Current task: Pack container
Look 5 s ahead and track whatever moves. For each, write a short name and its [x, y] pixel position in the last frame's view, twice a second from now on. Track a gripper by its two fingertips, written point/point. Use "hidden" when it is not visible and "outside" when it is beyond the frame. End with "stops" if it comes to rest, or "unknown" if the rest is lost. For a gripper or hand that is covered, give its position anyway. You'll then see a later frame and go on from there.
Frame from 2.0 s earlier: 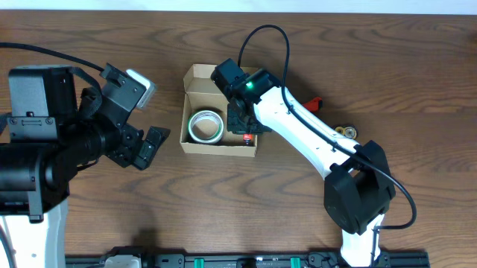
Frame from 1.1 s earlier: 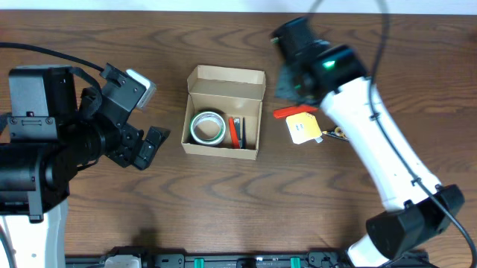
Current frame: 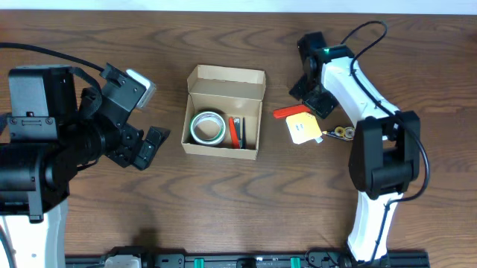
red utility knife: [297, 109] [297, 109] [298, 109] [294, 108] [273, 98] [252, 88] [234, 83] [229, 94] [224, 106] [221, 113] [221, 113]
robot's right gripper: [302, 100]/[320, 115] [305, 95]/[321, 112] [305, 101]/[315, 111] [307, 102]/[313, 108] [307, 84]/[312, 89] [275, 47]/[283, 48] [218, 76]/[222, 70] [205, 101]/[206, 94] [208, 101]/[209, 93] [206, 108]/[211, 85] [253, 86]/[269, 69]

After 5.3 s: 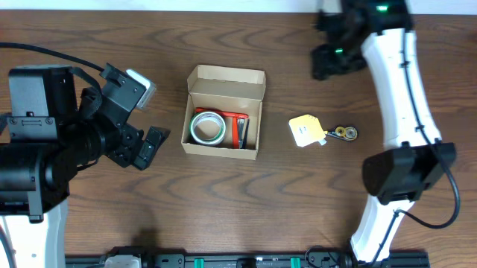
correction tape dispenser: [342, 133] [342, 133] [342, 133] [342, 133] [342, 133] [342, 133] [342, 132] [342, 129] [344, 126] [346, 124] [350, 124]
robot's right gripper: [314, 74]/[337, 69] [348, 104]/[364, 106] [329, 128]/[352, 139] [316, 116]/[341, 140] [333, 112]/[345, 143] [333, 114]/[343, 143] [333, 120]/[342, 146] [334, 120]/[340, 137] [336, 124]/[339, 132] [333, 124]/[341, 141] [342, 124]/[356, 150]

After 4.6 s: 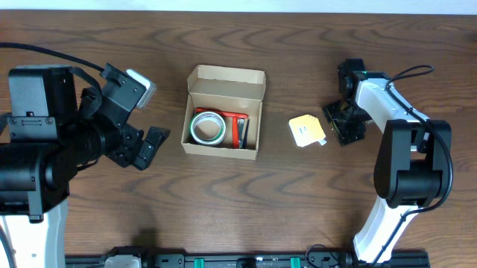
correction tape dispenser: [346, 124] [351, 124] [356, 124] [356, 124] [356, 124] [356, 124] [347, 116] [336, 81] [259, 86] [251, 106] [242, 127]
robot's right gripper: [332, 123]/[343, 144] [347, 121]/[360, 147] [351, 115]/[365, 141] [354, 114]/[367, 138] [354, 111]/[366, 133] [357, 115]/[365, 130] [352, 114]/[358, 125] [334, 70]/[342, 81] [255, 74]/[268, 78] [229, 107]/[243, 106] [233, 121]/[246, 121]

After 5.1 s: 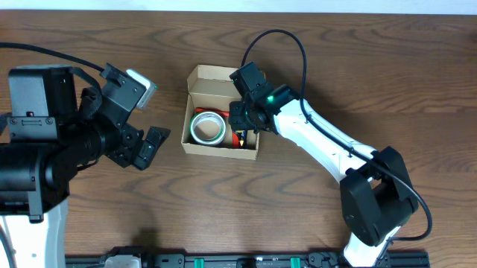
yellow sticky note pack: hidden hidden [307, 130] [307, 130] [307, 130] [307, 130] [307, 131] [307, 132] [309, 138] [306, 95] [256, 113]
robot's right gripper: [233, 120]/[246, 120] [227, 115]/[254, 115] [318, 71]/[356, 77] [318, 105]/[352, 108] [295, 123]/[329, 121] [289, 124]/[322, 120] [289, 127]/[321, 123] [291, 129]/[319, 126] [295, 133]/[321, 133] [290, 88]/[319, 88] [230, 93]/[259, 89]

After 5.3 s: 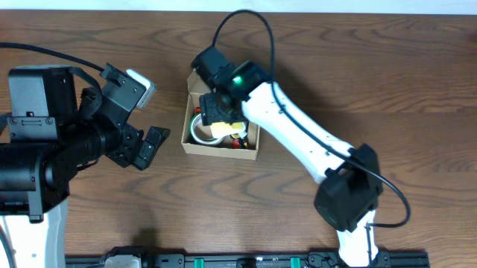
cardboard box with lid: [224, 112] [224, 112] [224, 112] [224, 112] [224, 112] [224, 112] [224, 112] [223, 112] [222, 110] [221, 101] [221, 95]
yellow sticky note pack: [227, 124] [218, 127] [209, 130] stops
robot's left gripper: [127, 104]/[166, 132] [127, 104]/[166, 132] [127, 104]/[166, 132] [127, 104]/[166, 132] [127, 103]/[166, 131] [126, 99]/[166, 127] [132, 73]/[165, 87] [157, 79]/[173, 82] [168, 86]/[168, 86] [190, 86]/[190, 86] [195, 79]/[195, 79]
robot's right gripper: [209, 116]/[238, 114] [198, 117]/[226, 121] [190, 117]/[227, 122] [234, 87]/[270, 93] [272, 106]/[289, 111] [277, 124]/[277, 124] [273, 104]/[273, 104] [269, 100]/[269, 100] [260, 92]/[260, 92] [257, 74]/[257, 74] [254, 70]/[254, 70]

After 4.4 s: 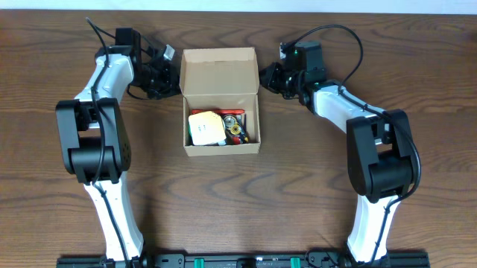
cardboard box with lid: [221, 102] [221, 96] [221, 108] [221, 122] [221, 125] stops
robot's left gripper: [187, 88]/[188, 87] [194, 79]/[194, 79] [192, 62]/[192, 62] [186, 93]/[187, 93] [194, 124]/[195, 124] [194, 142]/[195, 142] [180, 139]/[181, 139] [168, 196]/[169, 197] [155, 181]/[189, 195] [154, 184]/[188, 196] [122, 158]/[163, 167]
robot's right gripper: [256, 76]/[256, 76] [255, 71]/[255, 71] [250, 71]/[250, 71] [260, 90]/[260, 90] [248, 121]/[248, 121] [250, 137]/[250, 137] [260, 119]/[260, 119] [283, 166]/[283, 166] [263, 180]/[292, 166] [261, 181]/[291, 170] [261, 184]/[290, 174]

